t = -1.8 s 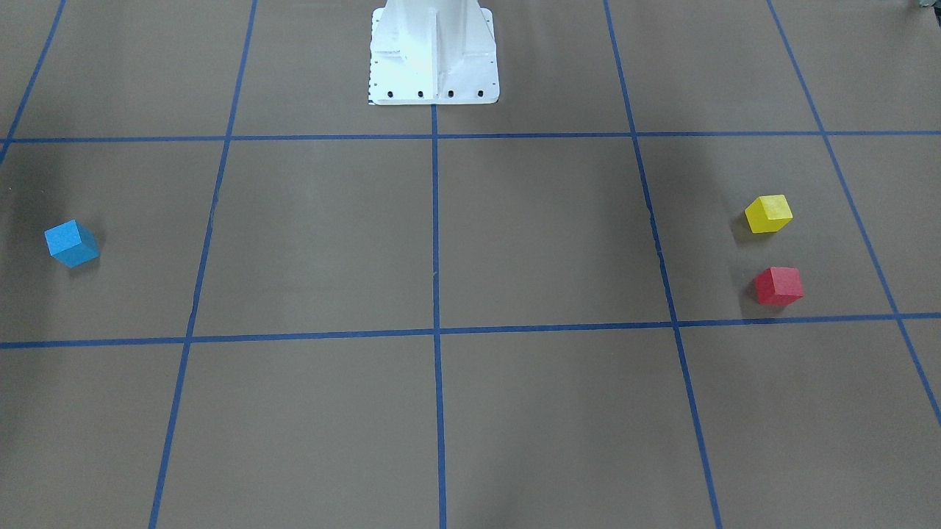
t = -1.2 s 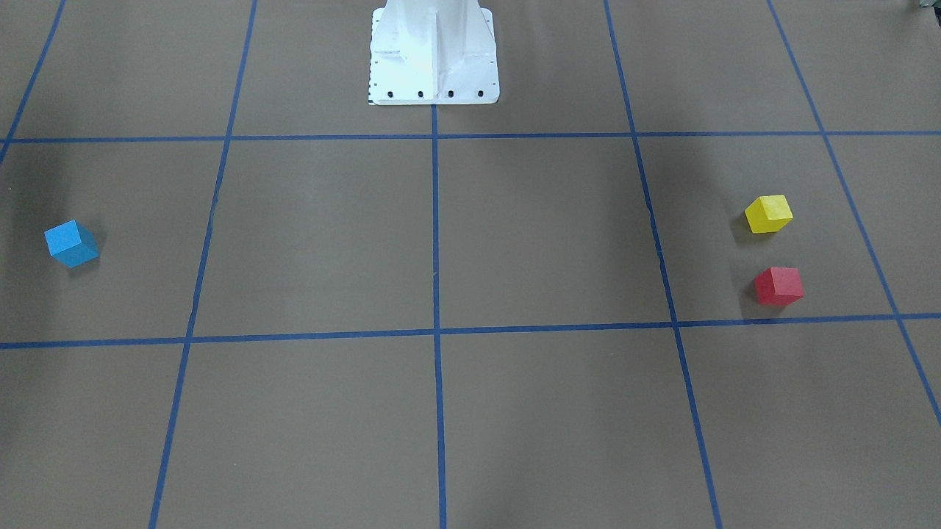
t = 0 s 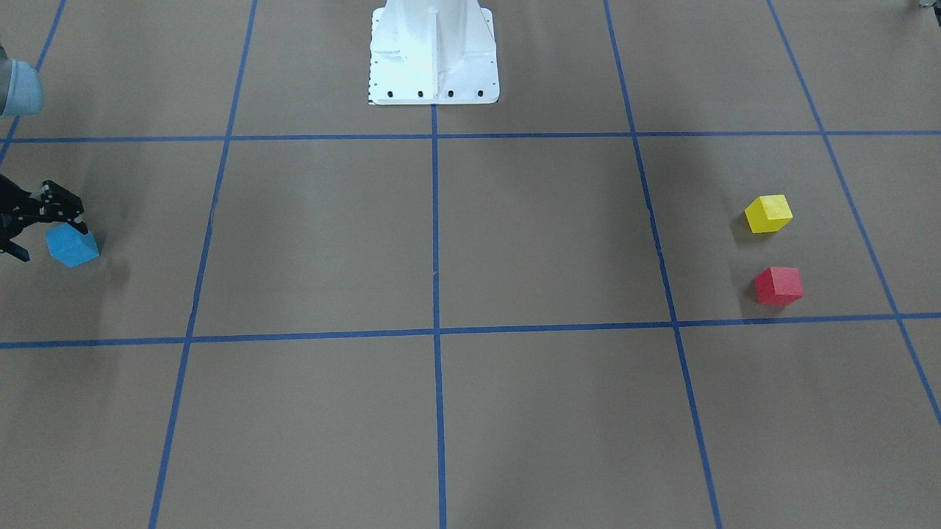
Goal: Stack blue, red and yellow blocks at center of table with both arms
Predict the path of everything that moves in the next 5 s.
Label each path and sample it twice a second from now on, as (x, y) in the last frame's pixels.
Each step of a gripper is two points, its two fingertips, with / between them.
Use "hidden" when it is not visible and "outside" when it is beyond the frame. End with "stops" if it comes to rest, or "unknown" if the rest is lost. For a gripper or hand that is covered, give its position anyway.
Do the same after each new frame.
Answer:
blue block: (72, 244) (72, 244) (79, 245) (140, 251) (202, 257) (336, 270) (408, 277) (420, 279) (432, 281) stops
robot's right gripper: (83, 232)/(29, 257) (84, 229)/(31, 253) (95, 229)/(50, 251) (89, 234)/(59, 248) (177, 250)/(146, 259) (368, 261)/(337, 264) (451, 281)/(420, 281) stops

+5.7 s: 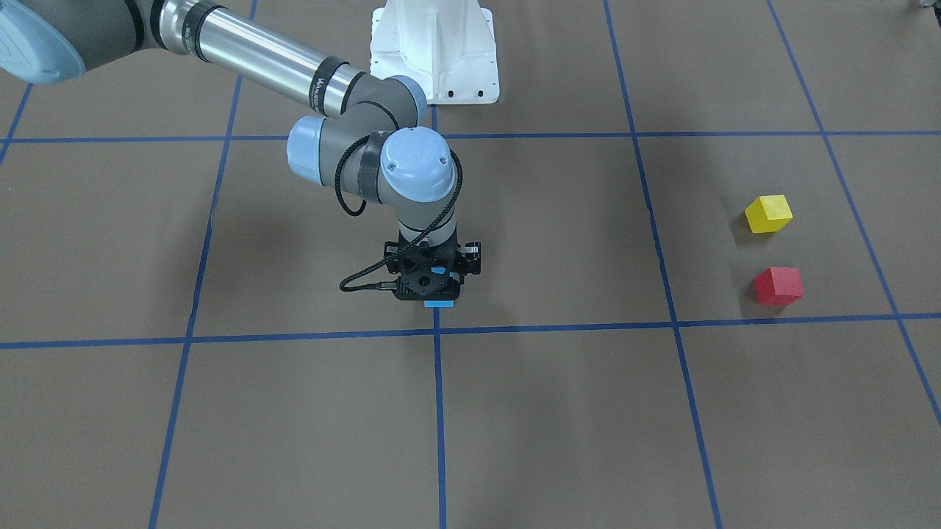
red block: (778, 287) (778, 287) (778, 287) (778, 287) (778, 287) (777, 287) (775, 287) (772, 288) (689, 285) (577, 281) (464, 277)
robot's left gripper: outside outside/(913, 193) (879, 209)/(829, 210) (848, 222)/(798, 222) (846, 241)/(794, 240) (838, 264)/(787, 261) (815, 286)/(766, 280) (799, 289)/(754, 283) (767, 306)/(738, 303) (630, 297)/(602, 298) (476, 275)/(444, 278)
robot's right gripper: (459, 277)/(414, 277) (461, 272)/(408, 274) (372, 254)/(317, 257) (293, 255)/(237, 258) (233, 266)/(175, 270) (177, 270)/(118, 273) (148, 256)/(92, 262) (145, 256)/(90, 261) (145, 256)/(90, 261) (123, 260)/(67, 265) (62, 261)/(2, 266)

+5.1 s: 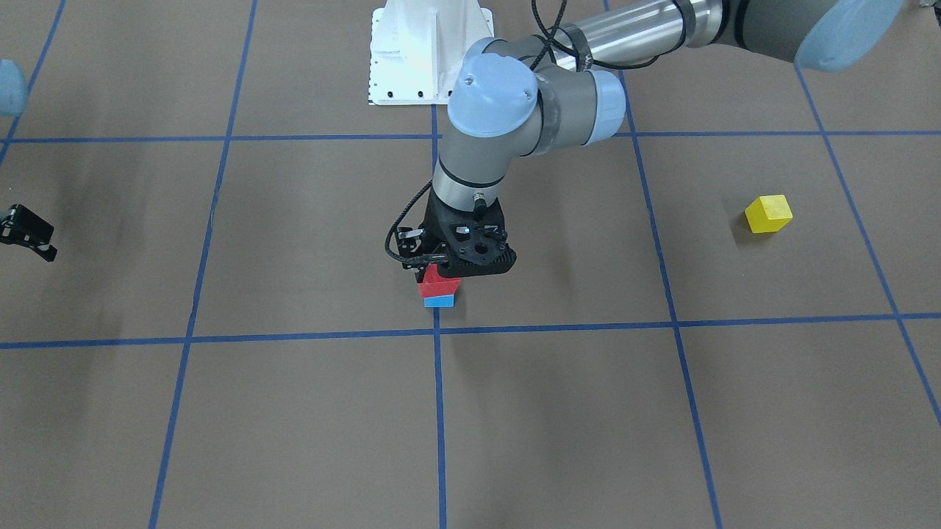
robot's left gripper: (457, 277)/(424, 280) (452, 274)/(419, 277) (443, 263)/(411, 264) (447, 269)/(416, 268) (452, 276)/(420, 275) stops

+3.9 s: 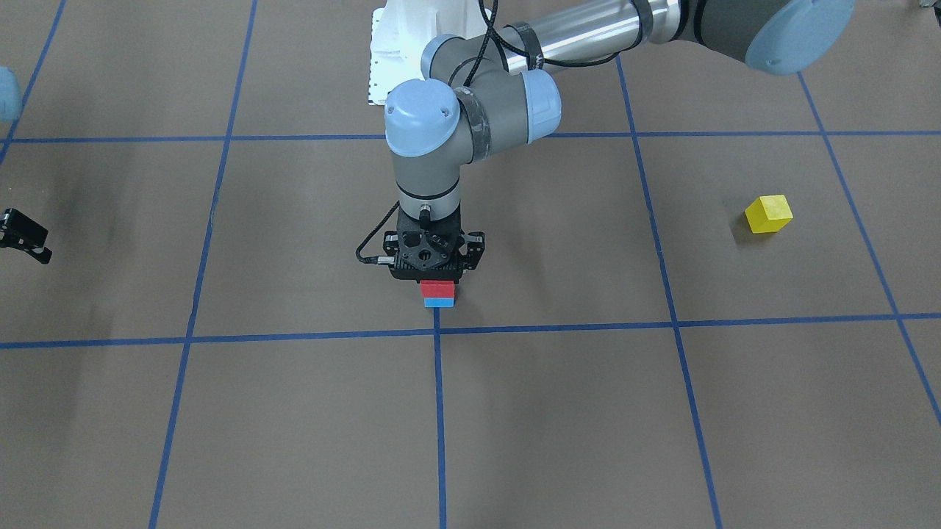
yellow block: (767, 213) (767, 213) (767, 213) (767, 213) (767, 213) (767, 213) (767, 213) (767, 213) (767, 214) (757, 216) (665, 226)
robot's left gripper: (454, 282)/(422, 281) (455, 282)/(423, 281) (456, 281)/(424, 280) (466, 277)/(411, 275) (503, 248)/(445, 244) (650, 204)/(596, 198) (776, 183)/(728, 178) (803, 192)/(758, 191) (795, 211)/(751, 212) (785, 219)/(757, 219) (736, 220)/(709, 218)
robot's right gripper: (47, 259)/outside (47, 259)/outside (47, 260)/outside (48, 261)/outside (49, 262)/outside (53, 269)/outside (59, 285)/(2, 296) (62, 289)/(7, 301) stops

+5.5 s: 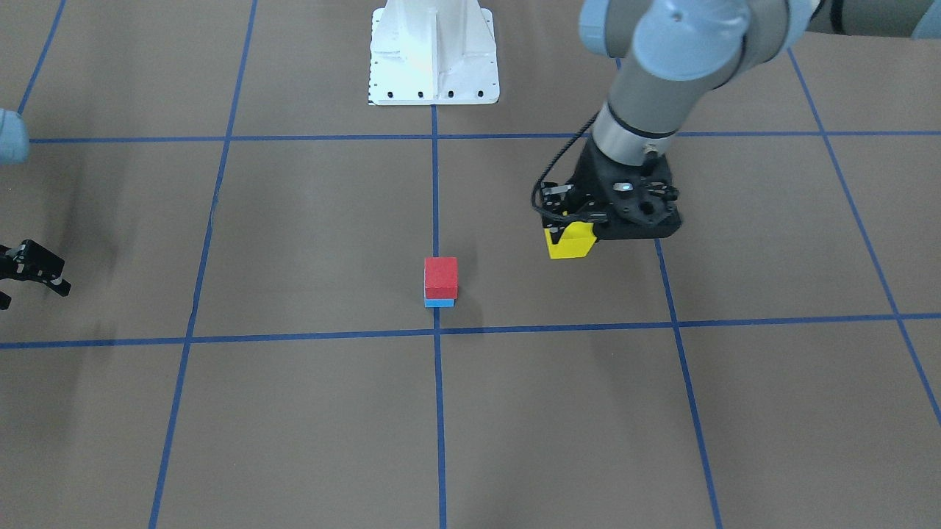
yellow block: (570, 237) (511, 251) (452, 265) (442, 266) stops
robot's left gripper: (593, 239)/(558, 240) (486, 285)/(450, 289) (465, 283)/(430, 285) (460, 275)/(426, 277) (459, 273)/(425, 275) (456, 271)/(422, 272) (465, 268)/(412, 271) (476, 245)/(414, 246) (637, 206)/(575, 198) (858, 216)/(794, 201) outside/(938, 209)
robot's right gripper: (67, 292)/(11, 304) (68, 293)/(13, 307) (68, 294)/(13, 307) (68, 293)/(12, 306) (68, 293)/(12, 306) (67, 294)/(12, 306) (68, 294)/(12, 306) (70, 295)/(14, 308) (55, 307)/outside (8, 311)/outside outside

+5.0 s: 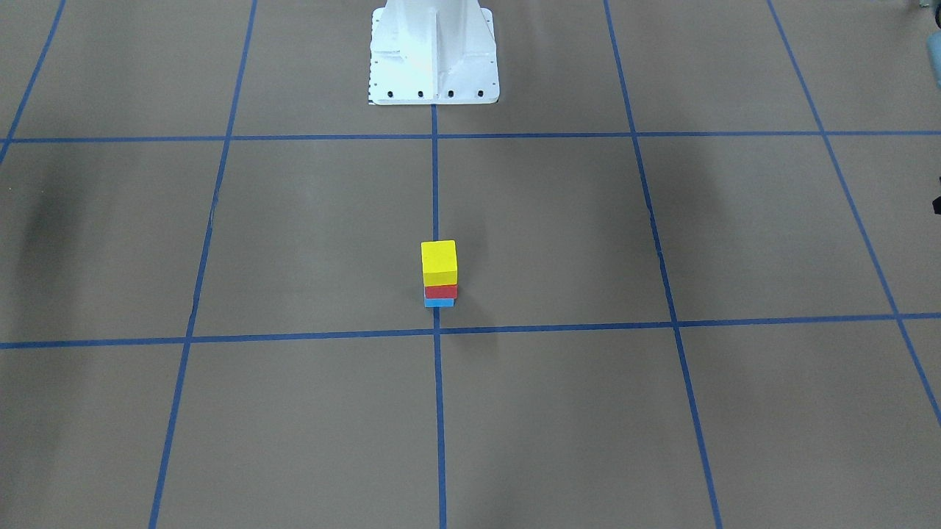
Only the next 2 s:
robot's left gripper: outside/(936, 209) outside outside outside outside

